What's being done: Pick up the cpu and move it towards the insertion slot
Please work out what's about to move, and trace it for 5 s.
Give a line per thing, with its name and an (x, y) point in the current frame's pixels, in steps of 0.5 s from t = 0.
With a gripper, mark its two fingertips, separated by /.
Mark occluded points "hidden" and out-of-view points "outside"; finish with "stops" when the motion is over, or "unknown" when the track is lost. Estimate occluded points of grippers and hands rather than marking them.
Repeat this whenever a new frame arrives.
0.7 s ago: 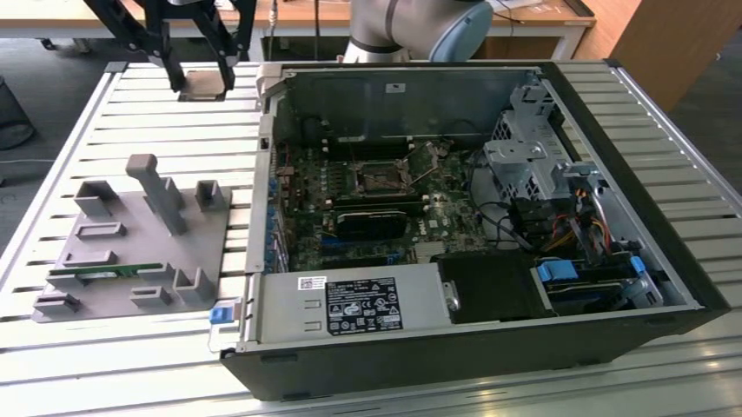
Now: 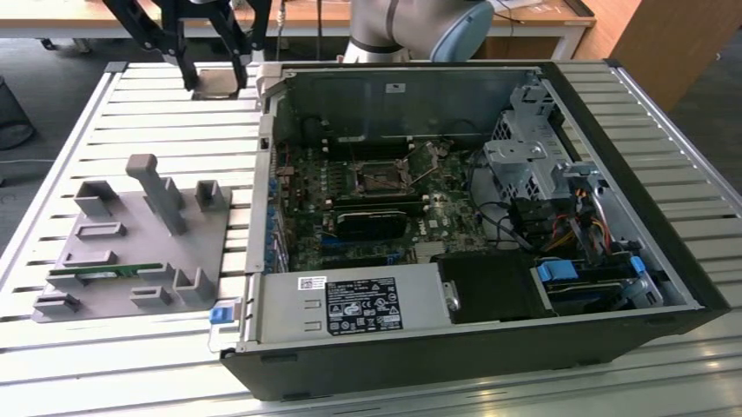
square silver CPU: (216, 83) (224, 83) (231, 82) (238, 80) (246, 79) (254, 78) (261, 77) (269, 76) (276, 76) (283, 75) (290, 74)
gripper: (243, 82)/(200, 82) (251, 81)/(208, 81) (258, 80)/(216, 80) (265, 79)/(223, 79) (272, 78)/(230, 78) (280, 77)/(238, 77) (287, 76)/(246, 76) (294, 75)/(253, 75) (300, 74)/(259, 74) (307, 73)/(267, 73) (314, 72)/(273, 73)

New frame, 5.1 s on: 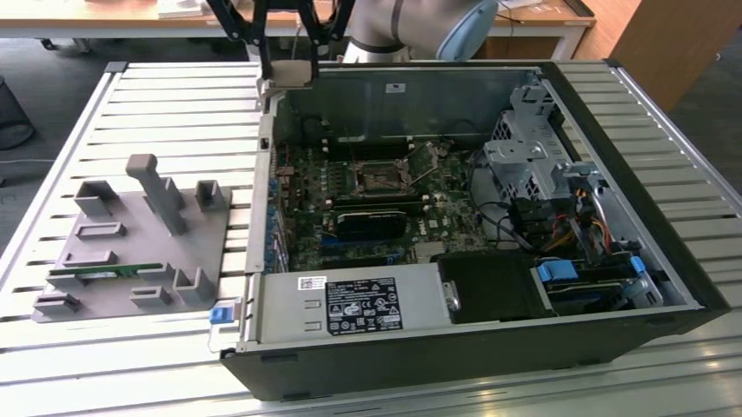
square silver CPU: (291, 74) (297, 71) (303, 68) (310, 65) (317, 64) (325, 63) (333, 62) (341, 61) (351, 60) (361, 59) (372, 58)
gripper: (315, 72)/(275, 72) (321, 71)/(281, 71) (326, 68)/(286, 68) (332, 64)/(293, 64) (340, 62)/(302, 62) (348, 60)/(310, 60) (356, 60)/(318, 60) (363, 59)/(325, 59) (370, 58)/(333, 58) (380, 57)/(343, 57) (392, 57)/(355, 57)

